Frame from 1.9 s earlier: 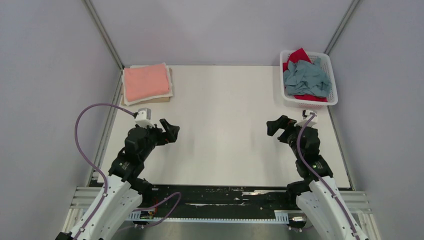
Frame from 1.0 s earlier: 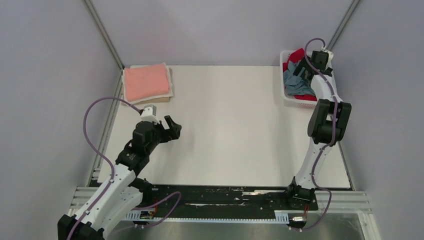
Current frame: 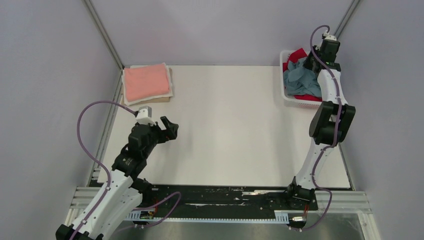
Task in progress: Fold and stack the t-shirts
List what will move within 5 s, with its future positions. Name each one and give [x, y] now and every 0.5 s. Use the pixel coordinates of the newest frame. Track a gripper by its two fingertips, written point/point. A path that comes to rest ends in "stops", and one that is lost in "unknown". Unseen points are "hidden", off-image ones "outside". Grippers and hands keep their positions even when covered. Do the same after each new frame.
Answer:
blue-grey t-shirt: [306, 78] [283, 84] [234, 108] [208, 125] [208, 125] [210, 123] [216, 116] [219, 101] [220, 95] [224, 101] [228, 129]
robot's left gripper: [160, 128]/[177, 124] [159, 128]/[176, 125] [158, 129]/[175, 126] [158, 137]/[174, 132] [165, 151]/[181, 144] [177, 143]/[190, 138] [179, 135]/[179, 135] [163, 75]/[163, 75] [154, 10]/[154, 10] [188, 118]/[188, 118] [195, 159]/[210, 161]
robot's right gripper: [305, 63]/[306, 63] [293, 9]/[294, 9] outside [251, 106]/[252, 106] [250, 122]/[269, 123] [246, 121]/[264, 121] [256, 121]/[256, 121] [265, 65]/[266, 65] [281, 11]/[282, 11] [281, 99]/[282, 99] [287, 118]/[307, 122]

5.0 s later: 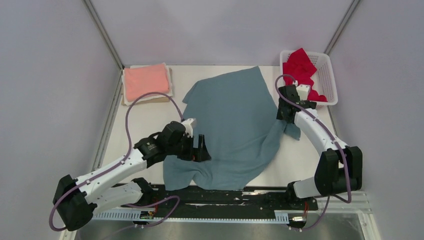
blue-grey t-shirt: [229, 131] [229, 131] [227, 132] [218, 129] [223, 119] [225, 115] stops
robot's left gripper: [195, 156]/[210, 157] [192, 111]/[209, 109] [194, 121]/[210, 119] [202, 147]/[217, 144] [217, 122]/[233, 119] [190, 128]/[207, 128] [184, 139]/[198, 139] [187, 136]/[195, 135] [189, 138]/[189, 138] [178, 147]/[178, 147] [180, 148]/[180, 148]
robot's right gripper: [287, 118]/[308, 122] [269, 134]/[288, 142] [251, 139]/[269, 144] [231, 105]/[248, 108] [230, 84]/[245, 85] [246, 92]/[264, 93] [253, 122]/[272, 126] [255, 120]/[274, 124] [253, 122]/[272, 125] [225, 170]/[242, 163] [231, 180]/[242, 175]

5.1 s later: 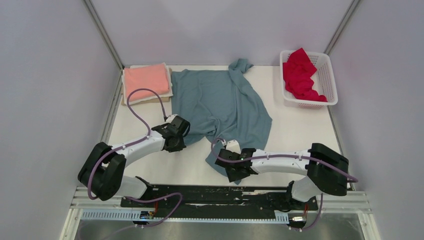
blue-grey t-shirt: [224, 116] [224, 107] [225, 96] [224, 94] [226, 120] [228, 146] [224, 146] [221, 142] [220, 144] [220, 150] [220, 152]
robot's left gripper: [179, 148]/[179, 148] [175, 144]/[175, 144] [167, 100]/[167, 100] [122, 73]/[122, 73] [77, 86]/[77, 86] [150, 70]/[150, 70] [167, 94]/[167, 94] [166, 91]/[166, 91] [160, 101]/[160, 101] [158, 111]/[158, 111] [146, 118]/[164, 112]
robot's right gripper: [233, 178]/[241, 176] [252, 148]/[253, 149] [275, 92]/[276, 93] [319, 61]/[320, 61] [406, 64]/[408, 63] [297, 46]/[298, 46] [266, 84]/[267, 85] [264, 82]/[265, 82] [274, 95]/[275, 95] [276, 125]/[277, 125] [263, 137]/[284, 139]

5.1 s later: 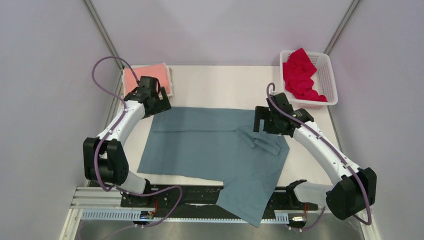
blue-grey t-shirt: [220, 152] [220, 152] [220, 152] [220, 152] [220, 152] [220, 152] [220, 152] [221, 147] [222, 136] stops
robot's left gripper: [150, 115]/[167, 108] [165, 130]/[181, 124] [165, 132]/[181, 126] [165, 132]/[181, 126] [165, 132]/[181, 125] [165, 131]/[181, 125] [166, 122]/[182, 115] [168, 120]/[182, 113] [164, 114]/[178, 107] [149, 141]/[165, 129] [149, 172]/[159, 157]
robot's right gripper: [254, 130]/[275, 132] [236, 149]/[248, 145] [243, 146]/[254, 143] [248, 144]/[258, 142] [252, 145]/[254, 144] [239, 148]/[248, 147] [248, 126]/[267, 130] [254, 120]/[272, 125] [252, 106]/[270, 109] [254, 113]/[273, 116] [253, 124]/[272, 128]

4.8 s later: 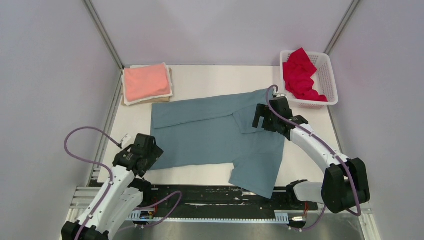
blue-grey t-shirt: [222, 136] [222, 136] [223, 135] [223, 135] [222, 134] [222, 132] [220, 127] [218, 122] [218, 119] stops
robot's left gripper: [146, 169]/[159, 154] [151, 168]/[158, 157] [157, 158]/[157, 158] [158, 157]/[158, 157] [158, 157]/[158, 157] [159, 153]/[159, 153] [157, 138]/[157, 138] [155, 131]/[155, 131] [154, 131]/[154, 131] [149, 141]/[158, 127] [149, 129]/[160, 115]
robot's right gripper: [254, 123]/[273, 127] [254, 123]/[273, 127] [242, 151]/[260, 148] [251, 191]/[266, 186] [258, 186]/[260, 186] [255, 163]/[255, 163] [256, 130]/[257, 130] [257, 116]/[258, 116] [256, 105]/[257, 105] [249, 96]/[254, 95] [248, 96]/[267, 96]

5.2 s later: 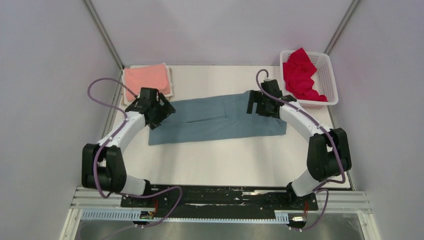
blue-grey t-shirt: [218, 118] [215, 117] [210, 123] [214, 121] [214, 121] [214, 121] [214, 122] [214, 122] [215, 109] [215, 105] [215, 104]
robot's left gripper: [161, 123]/[175, 112] [178, 126]/[192, 118] [209, 151]/[224, 144] [209, 143]/[226, 138] [175, 166]/[192, 162] [185, 170]/[194, 168] [189, 171]/[189, 171] [192, 164]/[192, 164] [196, 123]/[196, 123] [198, 110]/[198, 110] [191, 109]/[203, 103]
robot's right gripper: [249, 111]/[268, 114] [243, 110]/[260, 116] [222, 77]/[235, 83] [222, 76]/[236, 80] [225, 146]/[242, 146] [227, 177]/[240, 176] [234, 180]/[235, 180] [234, 169]/[234, 169] [233, 125]/[233, 125] [235, 112]/[236, 112] [234, 106]/[243, 108]

